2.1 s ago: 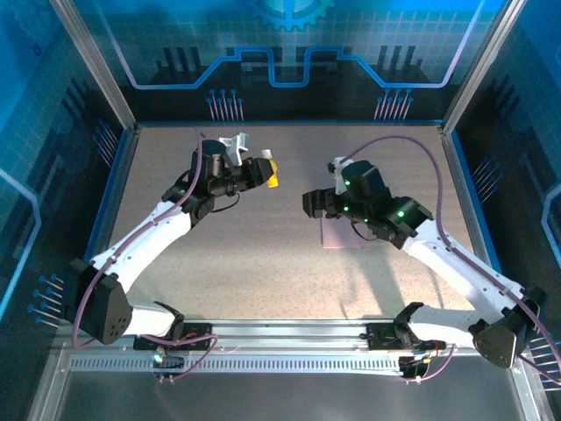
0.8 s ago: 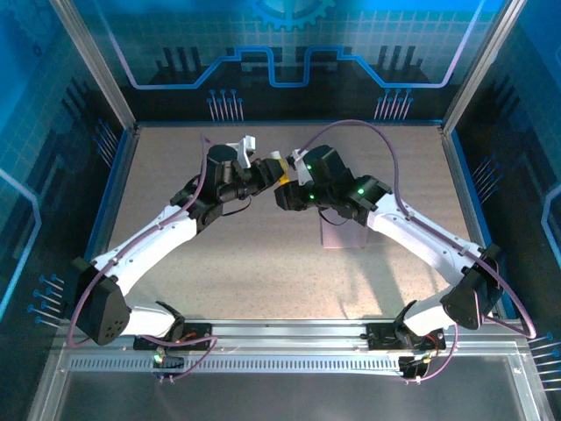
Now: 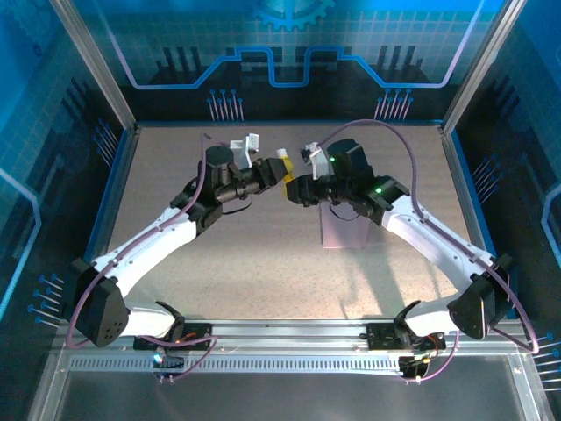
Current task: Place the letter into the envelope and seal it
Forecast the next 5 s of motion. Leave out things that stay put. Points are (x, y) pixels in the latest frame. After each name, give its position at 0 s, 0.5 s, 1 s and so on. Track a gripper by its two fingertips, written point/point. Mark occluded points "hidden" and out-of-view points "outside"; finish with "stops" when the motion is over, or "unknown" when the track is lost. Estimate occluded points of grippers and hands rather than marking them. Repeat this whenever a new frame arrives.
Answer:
yellow glue stick: (286, 168) (288, 168) (291, 168) (292, 167) (288, 164) (285, 161) (288, 159) (292, 153) (294, 155) (293, 159) (287, 159)
robot's left gripper: (288, 169)/(291, 167) (293, 159)/(295, 159) (294, 157)/(295, 157) (292, 167)/(295, 166) (287, 163)/(290, 161) (287, 162)/(290, 160) (289, 159)/(292, 158) (296, 154)/(297, 154) (299, 149)/(298, 150) (295, 157)/(296, 156) (288, 161)/(292, 159)
robot's right gripper: (285, 189)/(290, 188) (286, 184)/(288, 183) (286, 181)/(288, 180) (297, 191)/(309, 185) (286, 194)/(297, 189) (282, 187)/(289, 185) (285, 185)/(289, 183) (288, 183)/(290, 182) (292, 179)/(291, 178) (301, 177)/(311, 175) (286, 192)/(307, 186)

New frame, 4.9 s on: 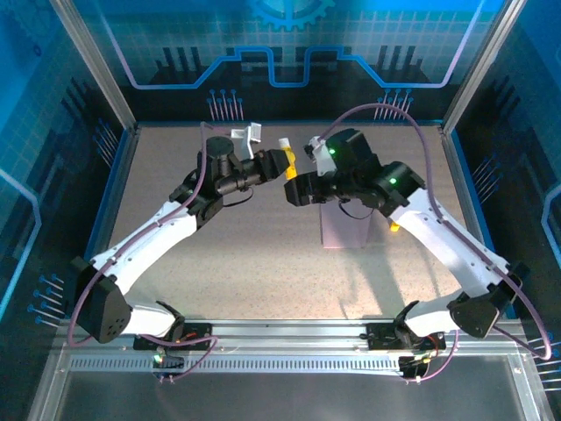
yellow glue stick: (288, 159) (285, 160) (285, 160) (285, 160) (288, 153) (290, 145) (294, 148) (294, 156) (286, 156) stops
robot's left gripper: (289, 158)/(292, 157) (285, 161)/(289, 159) (286, 158)/(289, 156) (286, 162)/(290, 160) (295, 151)/(296, 151) (298, 145)/(297, 146) (299, 146)/(298, 147) (301, 155)/(303, 154) (286, 157)/(289, 156) (282, 155)/(286, 153) (287, 154)/(289, 153)
robot's right gripper: (288, 191)/(309, 186) (285, 182)/(300, 177) (283, 181)/(294, 177) (284, 184)/(290, 182) (288, 177)/(291, 175) (288, 172)/(289, 172) (289, 174)/(290, 173) (300, 173)/(313, 169) (283, 182)/(299, 177) (283, 177)/(289, 175) (288, 177)/(291, 176)

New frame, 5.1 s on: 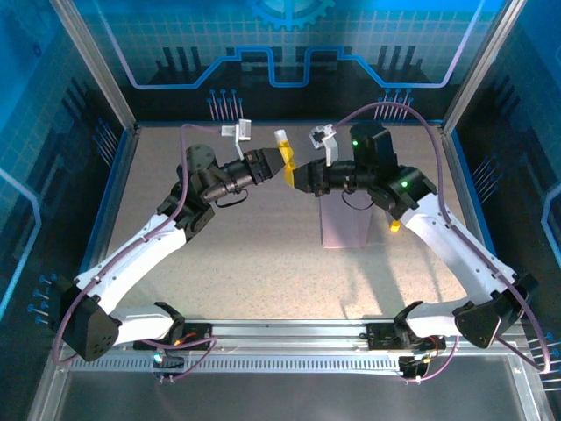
yellow glue stick: (286, 152) (284, 144) (282, 143) (277, 146) (270, 149) (263, 149) (261, 149) (263, 150) (263, 150) (265, 150) (273, 151)
robot's left gripper: (288, 152)/(290, 152) (289, 144)/(289, 146) (288, 144)/(287, 146) (288, 148)/(287, 150) (270, 145)/(270, 144) (262, 149)/(263, 146) stops
robot's right gripper: (289, 176)/(292, 175) (287, 171)/(287, 170) (287, 172)/(287, 171) (291, 171)/(292, 168) (302, 173)/(319, 170) (295, 165)/(312, 169) (279, 161)/(293, 167) (268, 156)/(279, 161) (268, 156)/(275, 159) (267, 156)/(272, 158) (267, 155)/(270, 157)

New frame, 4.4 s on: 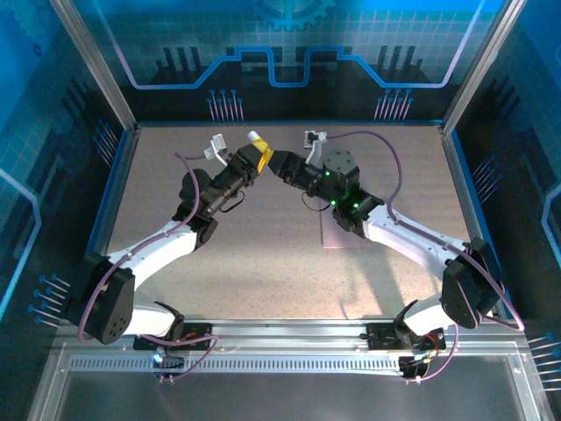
yellow glue stick: (263, 150) (271, 151) (279, 152) (304, 153) (338, 165) (343, 185) (345, 195) (348, 206) (349, 210) (350, 213) (350, 209)
robot's left gripper: (266, 148)/(266, 145) (265, 146)/(265, 143) (267, 150)/(266, 141) (257, 154)/(262, 144) (275, 165)/(280, 164) (311, 193)/(311, 193) (320, 213)/(320, 213) (322, 219)/(322, 219) stops
robot's right gripper: (267, 155)/(272, 159) (267, 155)/(271, 157) (271, 158)/(274, 160) (312, 156)/(317, 157) (341, 165)/(348, 166) (344, 192)/(351, 192) (346, 205)/(353, 205) (346, 211)/(353, 211) (347, 213)/(354, 213) (350, 218)/(356, 218) (348, 213)/(354, 213)

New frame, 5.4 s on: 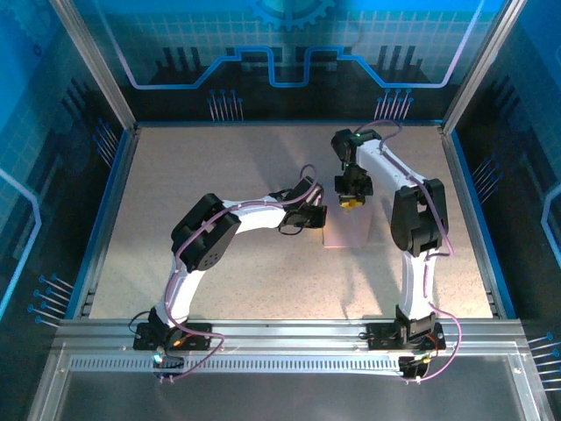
yellow glue stick: (350, 202) (349, 198) (350, 197) (349, 216) (345, 218) (343, 210) (346, 203) (349, 195) (349, 191) (350, 197) (349, 207)
robot's left gripper: (321, 221)/(322, 221) (322, 221)/(322, 221) (322, 221)/(322, 221) (322, 221)/(322, 221) (321, 221)/(322, 221) (321, 221)/(322, 221) (321, 221)/(321, 221) (321, 221)/(321, 221) (321, 221)/(321, 221) (316, 221)/(316, 221) (318, 191)/(318, 191)
robot's right gripper: (348, 205)/(354, 205) (347, 202)/(353, 202) (349, 199)/(356, 199) (348, 218)/(355, 218) (343, 220)/(350, 220) (341, 213)/(348, 212) (344, 205)/(350, 204) (347, 197)/(353, 196) (346, 191)/(352, 191) (351, 201)/(358, 201) (349, 208)/(355, 207)

